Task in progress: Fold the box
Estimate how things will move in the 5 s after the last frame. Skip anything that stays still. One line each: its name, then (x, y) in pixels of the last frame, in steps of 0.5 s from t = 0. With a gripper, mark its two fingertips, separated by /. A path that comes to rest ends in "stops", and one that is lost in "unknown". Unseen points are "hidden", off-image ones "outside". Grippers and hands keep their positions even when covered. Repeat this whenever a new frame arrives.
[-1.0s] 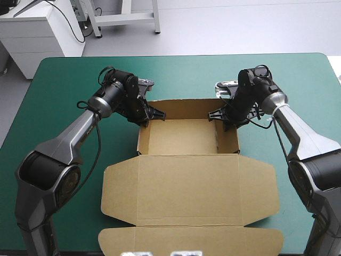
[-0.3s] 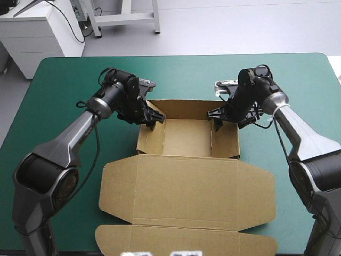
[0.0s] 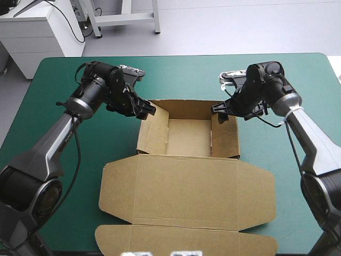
brown cardboard box: (187, 182) (187, 182) (187, 182) (187, 182) (188, 183) (197, 183) (231, 169) (271, 149) (302, 144) (303, 142) (305, 139)
left gripper: (144, 119)/(134, 115) (123, 117)/(113, 106) (90, 186)/(83, 156) (84, 239)/(76, 210) (80, 246)/(73, 215) (79, 242)/(71, 211) (79, 242)/(71, 211) (80, 241)/(72, 210) (81, 238)/(73, 206) stops
right gripper: (221, 123)/(246, 119) (224, 117)/(249, 113) (224, 117)/(249, 113) (220, 124)/(244, 121) (222, 130)/(237, 128) (229, 122)/(233, 121) (254, 96)/(258, 94) (302, 86)/(306, 85) outside outside outside

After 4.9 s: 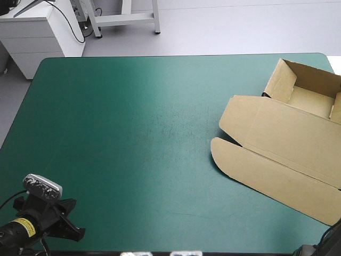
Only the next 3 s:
left gripper: (82, 236)/(74, 203) (82, 236)/(74, 203) (82, 236)/(74, 203) (82, 236)/(74, 203) (83, 235)/(75, 202) (86, 236)/(80, 205) (88, 239)/(83, 209)
right gripper: outside outside (325, 66)/(333, 75) (295, 77)/(308, 77) (275, 148)/(289, 131) (271, 221)/(285, 193) (269, 237)/(282, 208)

